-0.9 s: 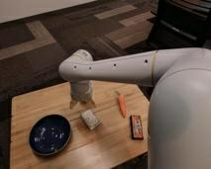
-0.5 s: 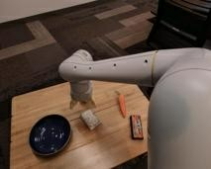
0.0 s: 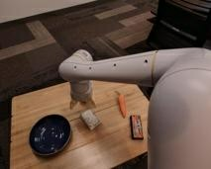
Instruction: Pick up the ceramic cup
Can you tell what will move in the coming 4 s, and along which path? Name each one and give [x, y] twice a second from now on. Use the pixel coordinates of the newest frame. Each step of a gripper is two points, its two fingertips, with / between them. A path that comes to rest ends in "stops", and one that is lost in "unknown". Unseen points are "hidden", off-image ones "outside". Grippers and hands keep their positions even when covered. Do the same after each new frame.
robot's right gripper: [74, 110]/[94, 108] [74, 111]/[94, 108] [74, 111]/[94, 108] [74, 111]/[94, 108] [77, 102]/[98, 102] [83, 94]/[102, 95] [85, 90]/[104, 91] [89, 92]/[102, 93] [92, 91]/[93, 91]

